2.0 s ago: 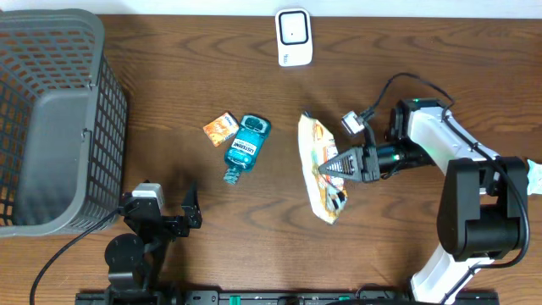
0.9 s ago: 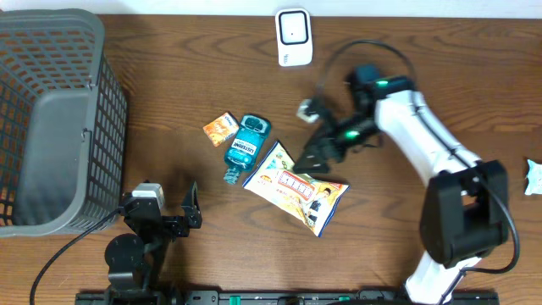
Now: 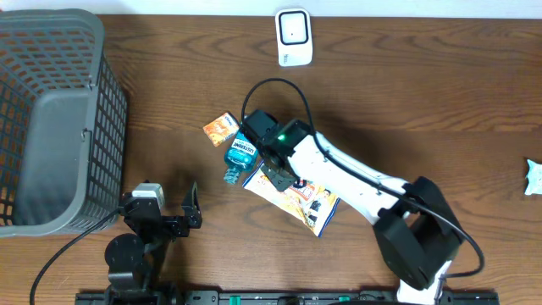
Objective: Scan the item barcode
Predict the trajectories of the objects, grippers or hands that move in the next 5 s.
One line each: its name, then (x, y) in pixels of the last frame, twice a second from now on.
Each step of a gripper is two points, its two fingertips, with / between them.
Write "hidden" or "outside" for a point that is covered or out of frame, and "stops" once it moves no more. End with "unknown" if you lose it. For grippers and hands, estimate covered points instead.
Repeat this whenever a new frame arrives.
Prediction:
yellow and white snack bag: (294, 190) (296, 192) (307, 182) (308, 182) (312, 180) (317, 178) (320, 176) (307, 177) (262, 182) (252, 169) (272, 163)
robot's right gripper: (290, 172)/(290, 172) (309, 167)/(309, 167) (314, 148)/(314, 148) (312, 178)/(312, 178) (296, 177)/(323, 170) (273, 185)/(310, 170) (288, 188)/(316, 176) (305, 182)/(305, 182) (250, 181)/(250, 181) (248, 172)/(248, 172) (272, 156)/(272, 156)

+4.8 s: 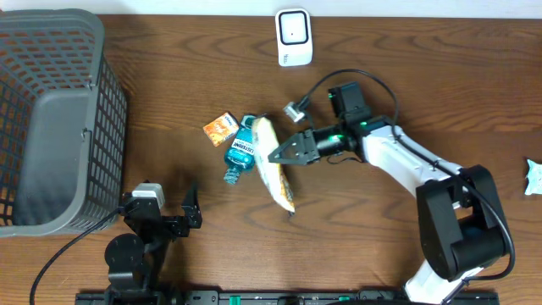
yellow and white snack bag: (272, 164) (271, 161) (291, 155) (328, 159) (342, 155) (352, 139) (344, 147) (343, 147) (342, 147) (336, 146) (331, 138)
robot's right gripper: (271, 158)/(271, 158) (272, 156)/(272, 156) (285, 148)/(285, 148) (340, 161)/(340, 161) (349, 157)/(349, 157) (355, 129)/(355, 129) (343, 102)/(343, 102) (310, 146)/(349, 135) (327, 139)/(362, 127) (339, 145)/(340, 144) (324, 145)/(324, 145)

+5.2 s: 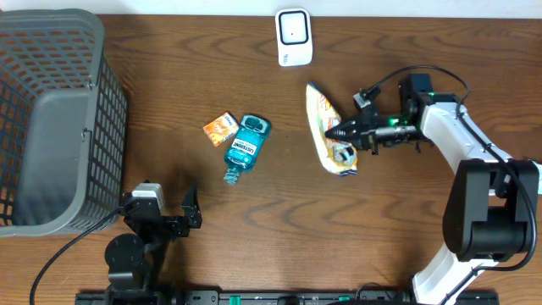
yellow and white snack bag: (330, 131) (335, 133) (341, 154) (344, 168) (341, 150) (336, 125) (325, 87) (306, 53) (304, 49) (358, 74) (457, 116)
robot's right gripper: (327, 135)/(327, 135) (330, 134)/(330, 134) (338, 159)/(338, 159) (343, 173)/(343, 173) (338, 141)/(338, 141) (334, 124)/(334, 124) (334, 72)/(334, 72) (304, 48)/(304, 48) (304, 51)/(304, 51) (333, 77)/(333, 77) (478, 106)/(478, 106)

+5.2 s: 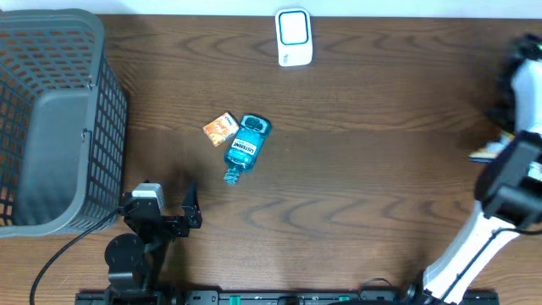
yellow and white snack bag: (500, 136) (514, 149) (522, 156) (519, 150) stops
blue Listerine mouthwash bottle: (246, 147) (246, 147) (246, 147) (246, 147) (246, 147) (246, 147) (246, 147) (260, 155) (274, 164) (279, 167) (276, 167)
small pale blue packet: (535, 177) hidden hidden (538, 189) stops
robot's right gripper: (524, 134)/(524, 134) outside (494, 118)/(522, 152) (360, 84)/(399, 104) (241, 129)/(280, 141) (228, 153)/(265, 167) (226, 151)/(261, 166) (234, 165)/(259, 173) (257, 181)/(293, 186) (268, 158)/(304, 167) (253, 162)/(290, 169)

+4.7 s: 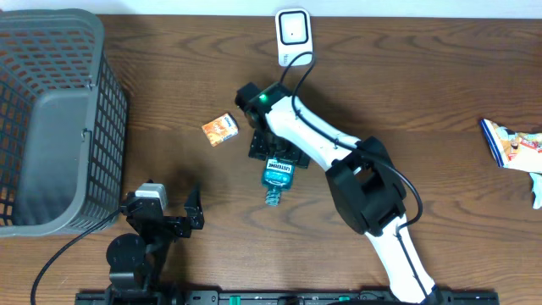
blue Listerine mouthwash bottle: (279, 167) (274, 168) (274, 168) (274, 168) (255, 171) (235, 175) (233, 164) (246, 164) (253, 169) (258, 166) (254, 168)
robot's right gripper: (267, 157)/(303, 166) (252, 161)/(288, 168) (259, 161)/(288, 169) (265, 162)/(284, 168) (242, 165)/(261, 171) (225, 170)/(238, 176) (228, 161)/(230, 162) (239, 162)/(244, 161) (245, 169)/(253, 168) (249, 165)/(260, 163) (269, 150)/(294, 151)

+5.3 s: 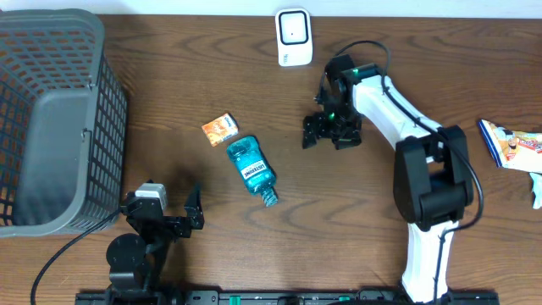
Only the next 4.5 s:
blue Listerine mouthwash bottle: (252, 169) (252, 169) (258, 170) (263, 170) (283, 168) (307, 166) stops
robot's right gripper: (305, 145)/(335, 146) (249, 160)/(284, 148) (242, 171)/(277, 155) (249, 175)/(272, 167) (275, 175)/(297, 173) (295, 168)/(318, 169) (298, 164)/(340, 163) (289, 179)/(329, 178) (295, 182)/(334, 181) (293, 181)/(324, 180)

